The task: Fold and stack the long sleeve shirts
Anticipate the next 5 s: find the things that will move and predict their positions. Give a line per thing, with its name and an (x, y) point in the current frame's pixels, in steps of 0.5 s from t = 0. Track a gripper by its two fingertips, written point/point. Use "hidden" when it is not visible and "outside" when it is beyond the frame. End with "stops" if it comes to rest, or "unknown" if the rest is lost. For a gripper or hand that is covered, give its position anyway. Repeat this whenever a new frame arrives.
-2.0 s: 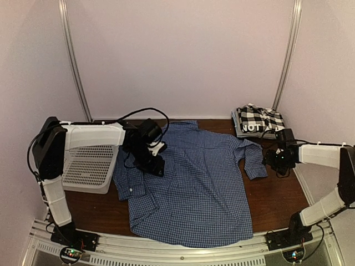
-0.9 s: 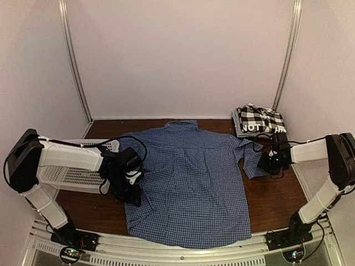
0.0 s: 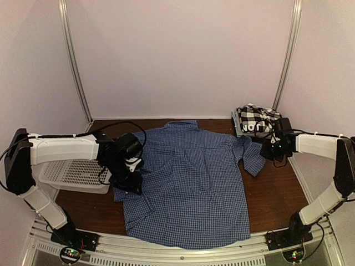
robot's left gripper: (129, 191)/(140, 194) (155, 160)/(166, 160) (168, 159)/(178, 159) (178, 156)/(188, 156) (177, 155)/(187, 155) (176, 157)/(186, 156) (178, 152)/(188, 151) (176, 128)/(185, 132) (166, 124)/(174, 124) (172, 123)/(177, 131) (184, 131)/(187, 146)
robot's right gripper: (263, 154)/(263, 154) (212, 143)/(212, 143) (207, 153)/(217, 152) (203, 169)/(214, 166) (205, 174)/(215, 170) (207, 168)/(212, 166) (205, 157)/(205, 157) (203, 148)/(203, 148) (193, 139)/(193, 139) (191, 143)/(191, 143) (195, 148)/(195, 148)

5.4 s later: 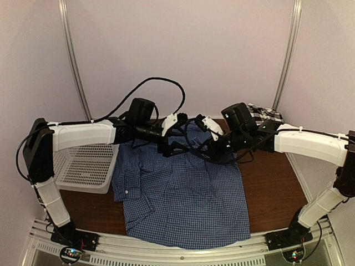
blue checked long sleeve shirt: (182, 186) (182, 186) (182, 186) (182, 185) (180, 182) (179, 182) (179, 186) (179, 185) (181, 181) (182, 178) (184, 176)
robot's left gripper: (186, 135)/(189, 151) (192, 136)/(193, 154) (195, 141)/(196, 154) (196, 145)/(196, 145) (184, 116)/(184, 116) (157, 114)/(157, 114) (156, 128)/(156, 128) (156, 127)/(157, 127) (162, 121)/(163, 121) (166, 113)/(166, 113) (165, 101)/(165, 101)
robot's right gripper: (198, 151)/(198, 151) (197, 152)/(197, 152) (197, 152)/(197, 152) (198, 152)/(204, 148) (224, 140)/(238, 140) (232, 151)/(245, 154) (222, 137)/(233, 141) (219, 133)/(224, 135) (228, 127)/(230, 127) (230, 134)/(242, 137) (233, 168)/(247, 170)

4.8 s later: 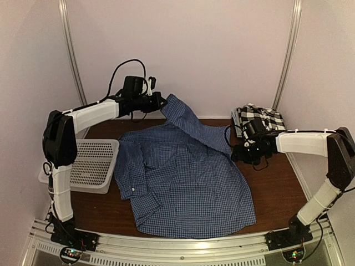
blue checked long sleeve shirt: (184, 176) (183, 175) (183, 175) (183, 175) (181, 174) (176, 172) (171, 171) (169, 171) stops
robot's left gripper: (167, 103)/(167, 103) (164, 101)/(164, 101) (163, 101)/(163, 101) (163, 101)/(163, 101) (163, 100)/(163, 100) (153, 96)/(153, 96) (141, 93)/(141, 93) (139, 94)/(139, 94) (133, 89)/(133, 89) (132, 92)/(132, 92) (135, 100)/(135, 100)
robot's right gripper: (232, 158)/(245, 160) (238, 188)/(252, 190) (242, 210)/(255, 212) (248, 215)/(257, 217) (252, 211)/(252, 211) (223, 207)/(223, 207) (202, 213)/(202, 213) (190, 211)/(190, 211) (187, 214)/(187, 214) (185, 215)/(185, 215) (188, 176)/(196, 176)

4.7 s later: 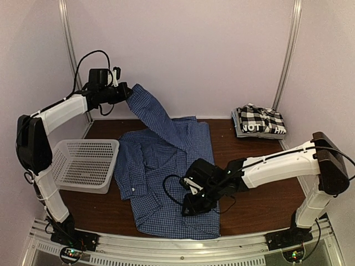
blue checked long sleeve shirt: (168, 170) (168, 172) (168, 173) (168, 174) (169, 173) (169, 173) (169, 176) stops
robot's left gripper: (132, 92)/(132, 92) (134, 103)/(134, 103) (131, 102)/(131, 102) (136, 108)/(136, 108) (138, 102)/(139, 102) (142, 102)/(142, 102) (157, 110)/(157, 110) (183, 147)/(183, 147) (193, 185)/(193, 185) (201, 195)/(201, 195) (201, 196)/(205, 201)
robot's right gripper: (182, 215)/(189, 213) (194, 147)/(199, 148) (188, 130)/(189, 131) (186, 139)/(187, 139) (187, 140)/(188, 140) (184, 151)/(185, 151) (182, 148)/(186, 149) (211, 109)/(217, 113) (219, 129)/(226, 132) (219, 133)/(227, 136) (218, 135)/(226, 138)

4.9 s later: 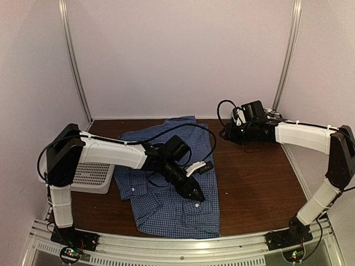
blue checked long sleeve shirt: (170, 178) (170, 178) (170, 178) (170, 177) (181, 172) (187, 169) (188, 169) (188, 169) (188, 169) (189, 170) (190, 171)
robot's left gripper: (201, 197)/(204, 201) (182, 164)/(188, 165) (160, 160)/(167, 161) (156, 162)/(163, 163) (170, 176)/(177, 176) (183, 189)/(191, 190) (187, 192)/(195, 193) (151, 153)/(160, 152) (133, 154)/(142, 153) (127, 154)/(136, 153) (127, 148)/(136, 148)
robot's right gripper: (219, 134)/(227, 137) (210, 144)/(218, 146) (203, 141)/(210, 142) (207, 141)/(209, 141) (218, 139)/(218, 139) (225, 136)/(231, 137) (216, 130)/(227, 130) (188, 165)/(199, 161) (167, 189)/(179, 180) (172, 194)/(184, 184) (179, 206)/(190, 195)

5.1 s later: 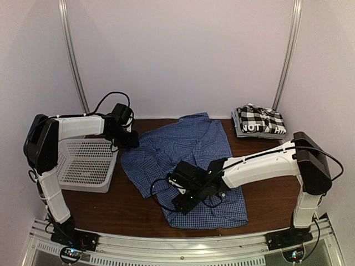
robot's left gripper: (130, 146)/(139, 145) (153, 139)/(162, 139) (162, 144)/(170, 144) (160, 143)/(167, 143) (160, 140)/(167, 141) (161, 140)/(168, 140) (161, 140)/(168, 141) (161, 140)/(168, 140) (161, 138)/(168, 139) (160, 138)/(167, 139) (158, 132)/(169, 133)
robot's right gripper: (177, 208)/(189, 197) (200, 186)/(212, 182) (211, 194)/(224, 189) (216, 196)/(229, 191) (210, 192)/(224, 186) (194, 204)/(207, 197) (192, 201)/(199, 197) (191, 204)/(191, 204) (172, 221)/(172, 221) (150, 218)/(150, 218) (155, 213)/(155, 213)

